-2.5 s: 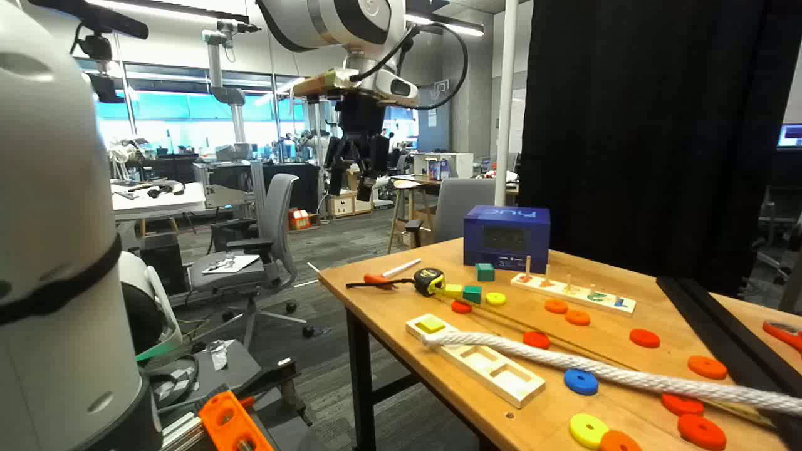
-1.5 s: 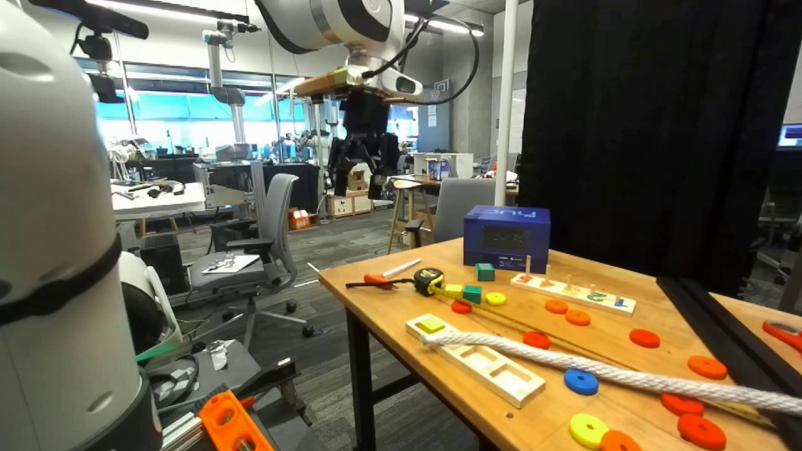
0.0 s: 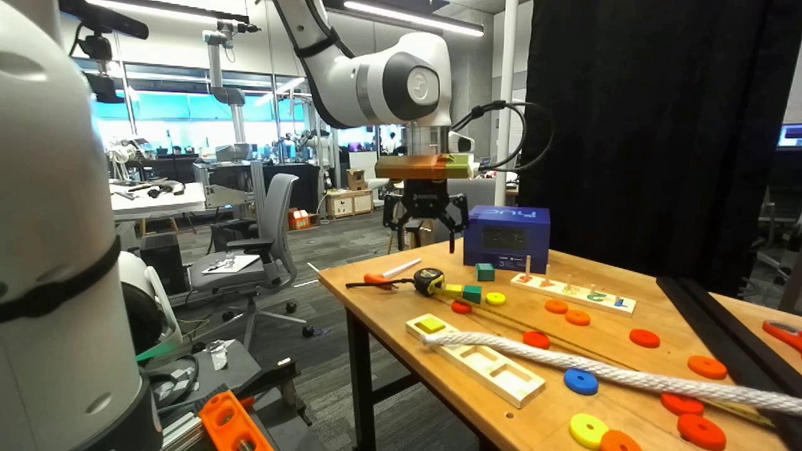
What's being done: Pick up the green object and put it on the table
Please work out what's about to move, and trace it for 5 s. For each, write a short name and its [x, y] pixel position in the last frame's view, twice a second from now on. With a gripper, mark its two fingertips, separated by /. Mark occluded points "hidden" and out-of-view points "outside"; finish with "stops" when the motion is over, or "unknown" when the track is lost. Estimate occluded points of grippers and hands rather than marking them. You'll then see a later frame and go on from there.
green block: [471, 294] [471, 294] [471, 294] [471, 294] [471, 294] [471, 294] [473, 294] [478, 293] [476, 287] [460, 286] [442, 296]
gripper: [450, 250]/[404, 249] [476, 272]/[429, 269] [497, 284]/[450, 280] [507, 296]/[460, 290] [508, 295]/[462, 289] [503, 297]/[458, 290] [494, 298]/[466, 294] [491, 295]/[472, 292] [488, 290]/[469, 286] [472, 292]/[453, 285] [451, 304]/[434, 293]

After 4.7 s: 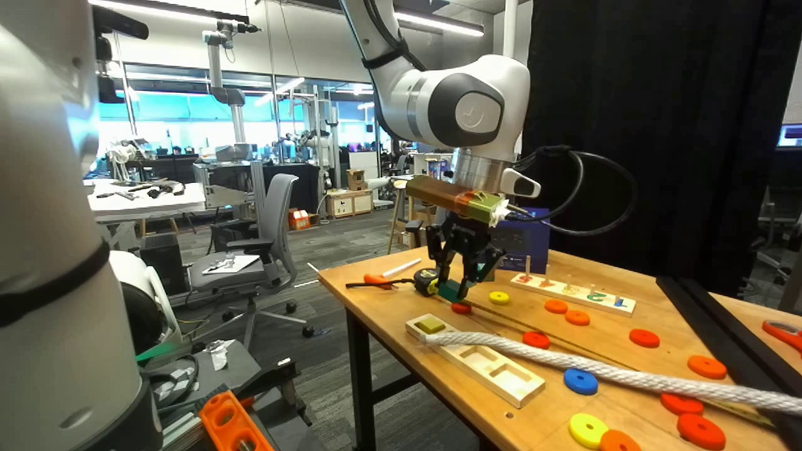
green block: [449, 291] [436, 301] [432, 310] [429, 319] [433, 324] [445, 325] [457, 325] [460, 326] [459, 326] [451, 331] [454, 337]
gripper: [461, 298]/[443, 289] [445, 310]/[429, 298] [437, 323]/[422, 309] [434, 331]/[420, 316] [441, 339]/[429, 323] [449, 342]/[437, 326] [470, 337]/[457, 322] [470, 337]/[457, 322] [468, 337]/[455, 322] [460, 343]/[447, 327] [459, 355]/[432, 320]

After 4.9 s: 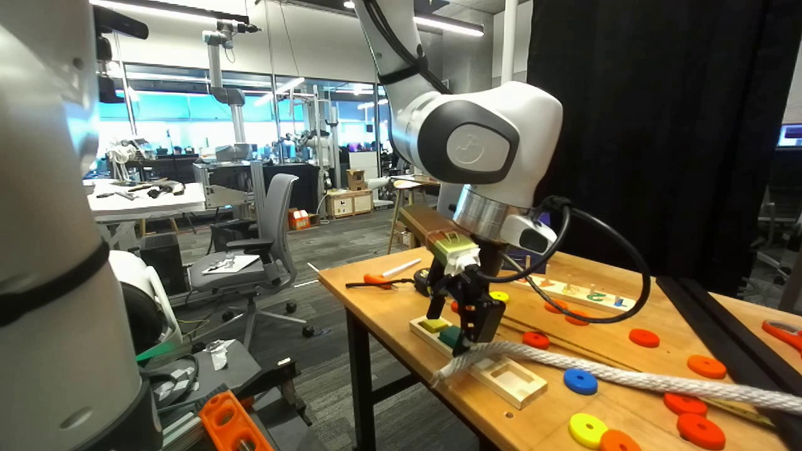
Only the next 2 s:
gripper: [458, 354]/[433, 321] [459, 341]/[430, 304] [437, 284]/[409, 255] [414, 227]/[377, 213] [388, 166]/[343, 163]

